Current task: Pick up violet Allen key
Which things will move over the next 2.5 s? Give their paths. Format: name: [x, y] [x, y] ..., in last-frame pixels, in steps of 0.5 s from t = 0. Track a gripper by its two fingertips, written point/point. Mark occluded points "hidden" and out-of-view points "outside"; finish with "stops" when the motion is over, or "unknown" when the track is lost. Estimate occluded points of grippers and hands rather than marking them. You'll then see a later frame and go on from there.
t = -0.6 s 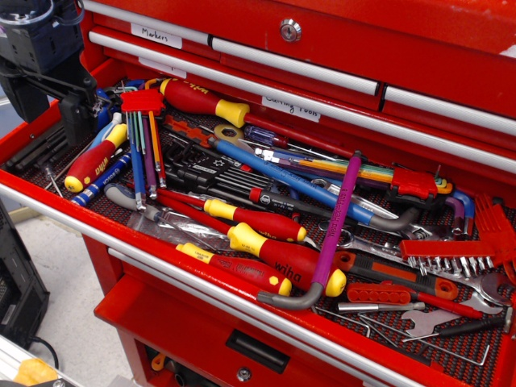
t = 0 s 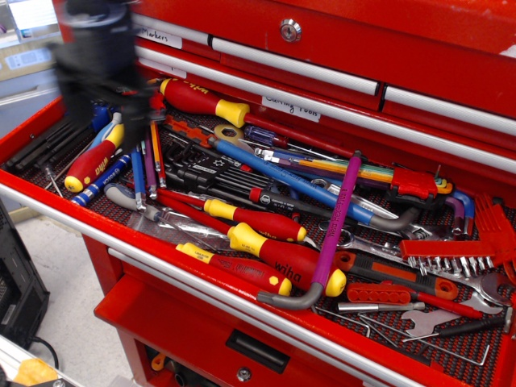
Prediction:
violet Allen key: [332, 233] [332, 233] [332, 233] [332, 233] [325, 237] [318, 240]
black robot gripper: [80, 129]/[131, 150] [148, 152]/[200, 175] [215, 175]/[270, 200] [283, 198]/[339, 226] [304, 217]/[344, 235] [311, 231]/[335, 240]

